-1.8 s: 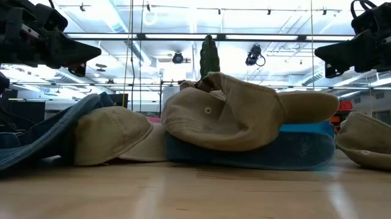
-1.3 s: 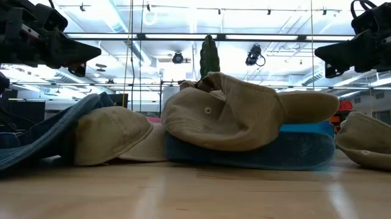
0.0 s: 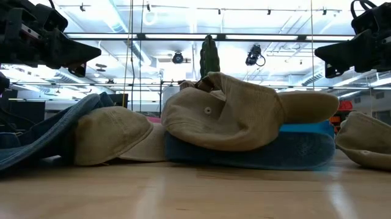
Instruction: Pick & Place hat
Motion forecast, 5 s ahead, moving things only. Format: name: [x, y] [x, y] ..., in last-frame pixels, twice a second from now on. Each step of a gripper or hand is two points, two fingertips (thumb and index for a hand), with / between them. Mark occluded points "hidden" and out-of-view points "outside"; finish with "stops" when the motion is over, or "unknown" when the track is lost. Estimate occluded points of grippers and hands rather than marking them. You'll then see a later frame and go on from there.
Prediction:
robot's left gripper: [100, 54]/[100, 54] [100, 54]/[100, 54] [101, 54]/[101, 54] [105, 32]/[105, 32] outside outside outside outside outside outside outside
robot's right gripper: [317, 53]/[315, 54] [317, 53]/[315, 54] [317, 51]/[315, 52] [321, 3]/[319, 6] outside outside outside outside/[320, 19] [367, 55]/[332, 69] [365, 104]/[326, 108] [374, 139]/[342, 140]

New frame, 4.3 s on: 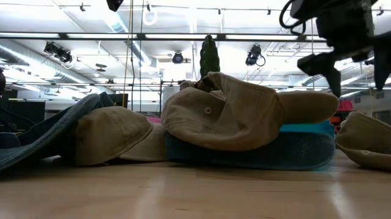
tan baseball cap: [370, 141] [370, 141] [364, 140] [364, 131] [355, 93] [284, 48] [247, 27] [221, 11] [209, 2] [206, 1] [203, 4]
robot's left gripper: outside outside outside outside outside [147, 2]/outside [149, 10]/outside outside outside outside outside
robot's right gripper: [376, 92]/[336, 99] [376, 127]/[337, 131] [356, 134]/[349, 134] [366, 101]/[365, 101] [367, 59]/[366, 59] [304, 28]/[304, 28] outside outside outside outside outside

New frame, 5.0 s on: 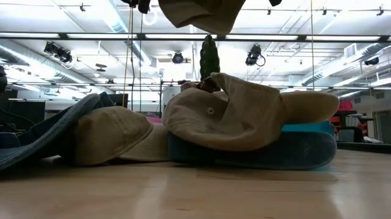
tan baseball cap: [203, 4] [198, 4] [165, 9] [131, 29] [129, 60] [121, 81] [123, 94] [117, 103] [110, 107] [110, 109] [109, 115]
robot's left gripper: outside outside outside [148, 2]/[148, 2] [144, 30]/[144, 30] [138, 54]/[138, 54] [140, 76]/[140, 76] [119, 91]/[119, 91] [113, 95]/[113, 94] [120, 95]/[120, 94] [119, 104]/[119, 104]

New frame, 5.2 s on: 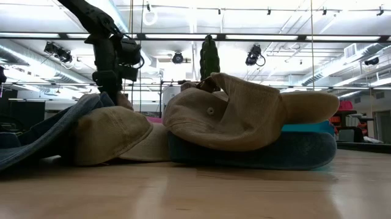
tan baseball cap: [108, 119] [116, 120] [114, 120] [112, 122] hidden hidden hidden hidden hidden hidden hidden
robot's left gripper: [115, 110]/[115, 110] [124, 108]/[124, 108] [123, 110]/[123, 110] [122, 114]/[121, 114] [120, 111]/[118, 113] [123, 82]/[129, 78] [143, 38]/[150, 23] [141, 17]/outside [139, 12]/outside [142, 11]/outside [143, 11]/outside
robot's right gripper: outside outside outside outside outside outside [280, 22]/[285, 31] [292, 31]/[293, 40] [309, 62]/[310, 80] [307, 86]/[323, 124] [303, 90]/[316, 123]

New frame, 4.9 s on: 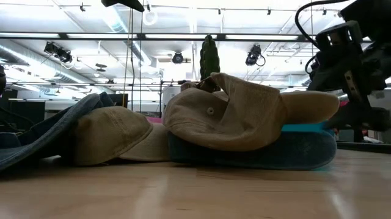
tan corduroy baseball cap: [243, 113] [242, 114] [240, 115] [237, 46] hidden [213, 1] [214, 3] [208, 3] [200, 2] [194, 1] [193, 1]
robot's left gripper: [143, 11]/outside [143, 11]/outside [143, 11]/outside [143, 11]/outside [141, 12]/outside outside outside outside outside outside outside
robot's right gripper: [304, 91]/[319, 124] [296, 99]/[310, 131] [296, 107]/[300, 117] [288, 65]/[288, 66] outside outside outside outside outside outside outside

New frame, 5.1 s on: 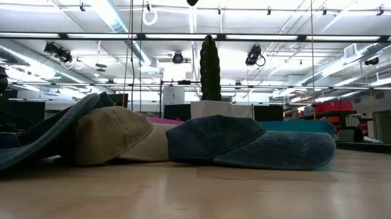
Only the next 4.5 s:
tan corduroy baseball cap: [192, 1] [205, 1] [198, 1] [171, 28] [144, 55] [134, 78] [135, 91] [133, 97] [133, 99] [134, 101]
hand on the left: outside outside outside outside [270, 116]/[272, 118] [276, 112]/[279, 114] [316, 103]/[321, 105] outside outside outside
robot's left gripper: outside outside outside outside [154, 20]/[155, 18] [156, 47]/[157, 46] [153, 66]/[154, 66] [147, 70]/[148, 69] [146, 68]/[147, 67] [158, 74]/[159, 73]
robot's right gripper: outside outside outside outside/[286, 10] outside/[286, 13] outside/[286, 14] stops

